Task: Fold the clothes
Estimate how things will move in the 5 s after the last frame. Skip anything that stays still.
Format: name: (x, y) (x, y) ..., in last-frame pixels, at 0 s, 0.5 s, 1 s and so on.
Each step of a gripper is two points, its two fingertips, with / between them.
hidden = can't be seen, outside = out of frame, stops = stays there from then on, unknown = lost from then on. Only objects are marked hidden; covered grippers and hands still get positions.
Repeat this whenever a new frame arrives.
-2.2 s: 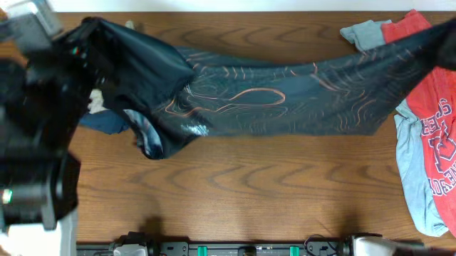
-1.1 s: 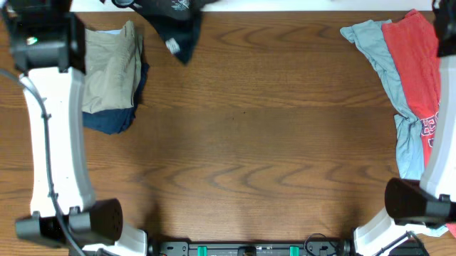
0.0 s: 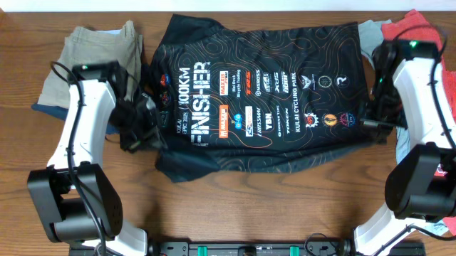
black printed jersey: (256, 96) (255, 95) (254, 90) stops
robot's left gripper: (166, 151)/(167, 150) (159, 156)/(159, 156) (154, 90)/(154, 89) (159, 105)/(159, 105) stops
robot's right gripper: (374, 142)/(374, 142) (370, 142)/(370, 142) (365, 95)/(369, 96) (335, 112)/(352, 119) (323, 124)/(343, 131) (326, 116)/(346, 123) (328, 117)/(344, 122) (336, 123)/(336, 123) (341, 130)/(346, 132) (343, 115)/(354, 119) (339, 119)/(350, 123)

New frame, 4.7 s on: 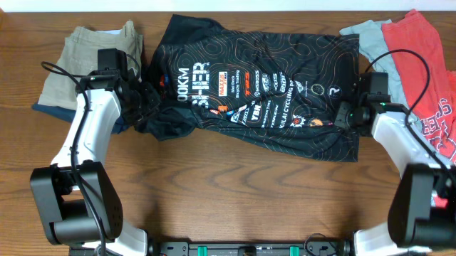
black printed jersey: (254, 87) (254, 87) (254, 88) (254, 88) (254, 80) (254, 80) (254, 80) (254, 84) (254, 100) (254, 113) (254, 118)
robot's left gripper: (158, 107)/(158, 107) (158, 107)/(158, 107) (158, 107)/(158, 107) (158, 110)/(158, 110) (158, 80)/(158, 80) (156, 82)/(169, 75) (142, 109)/(159, 101) (145, 121)/(162, 114) (153, 126)/(154, 125) (149, 169)/(150, 168) (127, 159)/(159, 147)
robot's right gripper: (340, 118)/(351, 122) (339, 119)/(351, 123) (345, 124)/(346, 124) (352, 130)/(352, 130) (376, 100)/(376, 100) (364, 89)/(375, 94) (356, 117)/(373, 125) (354, 136)/(364, 140) (361, 143)/(361, 143) (370, 178)/(370, 178) (363, 127)/(388, 140)

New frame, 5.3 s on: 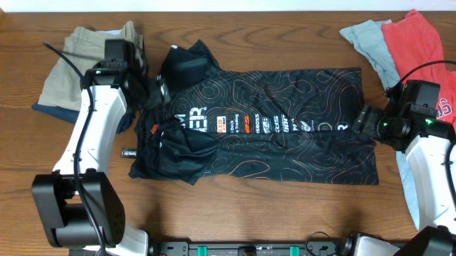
black printed jersey: (254, 122) (254, 122) (254, 122) (254, 122) (254, 122) (254, 122) (254, 124) (252, 135) (251, 146) (252, 150) (251, 151)
robot's left gripper: (138, 104)/(168, 95) (159, 57)/(187, 54) (171, 63)/(185, 62) (184, 70)/(185, 70) (191, 77)/(192, 77) (191, 78)/(192, 78) (189, 73)/(189, 73) (167, 98)/(168, 98) (157, 111)/(157, 111) (155, 136)/(156, 136) (141, 151)/(156, 144)
robot's right gripper: (355, 118)/(380, 130) (351, 117)/(377, 128) (353, 111)/(378, 121) (356, 92)/(379, 99) (347, 77)/(370, 83) (355, 73)/(359, 74) (359, 82)/(359, 82) (368, 97)/(368, 97) (383, 129)/(383, 129) (386, 142)/(386, 142) (382, 148)/(392, 151)

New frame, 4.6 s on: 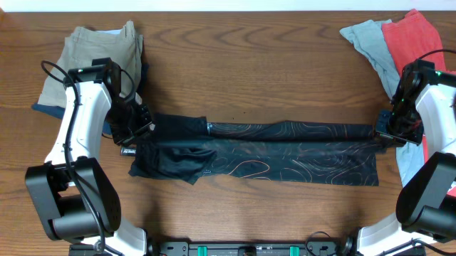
robot's left gripper: (154, 140)/(154, 139) (140, 151)/(155, 144) (147, 114)/(167, 107) (188, 106)/(208, 104) (195, 116)/(202, 115) (193, 118)/(206, 117) (191, 117)/(210, 116) (192, 111)/(213, 112) (197, 96)/(222, 97) (196, 114)/(218, 114) (196, 119)/(214, 120)
robot's right gripper: (386, 145)/(386, 145) (380, 148)/(394, 152) (371, 138)/(389, 145) (368, 138)/(388, 146) stops

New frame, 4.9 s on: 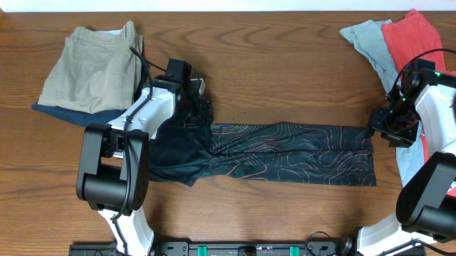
black printed jersey: (249, 151) (249, 152) (249, 152) (249, 153) (249, 153) (249, 153) (249, 153) (255, 153) (261, 154) (257, 151) (243, 151)
robot's left gripper: (197, 119)/(215, 119) (202, 120)/(218, 122) (210, 125)/(211, 125) (207, 151)/(208, 151) (214, 142)/(215, 142) (206, 129)/(222, 131) (178, 126)/(195, 124) (158, 123)/(176, 119) stops
robot's right gripper: (367, 136)/(389, 144) (367, 136)/(389, 144) (367, 136)/(389, 144) (366, 137)/(389, 145) (366, 136)/(389, 145) (364, 137)/(391, 145) (351, 153)/(376, 156) (353, 153)/(354, 153) (376, 150)/(376, 150) (345, 132)/(345, 132) (292, 135)/(292, 135)

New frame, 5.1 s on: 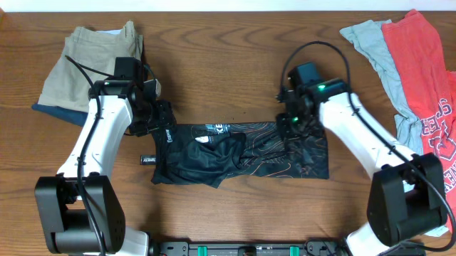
black printed jersey: (240, 151) (239, 151) (239, 151) (239, 151) (239, 151) (239, 151) (239, 151) (240, 151) (222, 150) (195, 148) (218, 151)
robot's left gripper: (158, 125)/(176, 121) (158, 125)/(176, 121) (158, 126)/(176, 122) (158, 126)/(176, 122) (156, 126)/(177, 121) (148, 137)/(179, 131) (151, 159)/(179, 153) (167, 157)/(173, 155) (159, 151)/(160, 151) (133, 128)/(133, 128) (220, 135)/(221, 135)
robot's right gripper: (284, 137)/(285, 137) (261, 146)/(279, 141) (276, 146)/(298, 141) (272, 159)/(277, 158) (249, 168)/(263, 161) (270, 135)/(295, 128) (282, 134)/(308, 129) (285, 133)/(311, 128) (298, 133)/(326, 130) (319, 130)/(349, 131) (319, 130)/(349, 131)

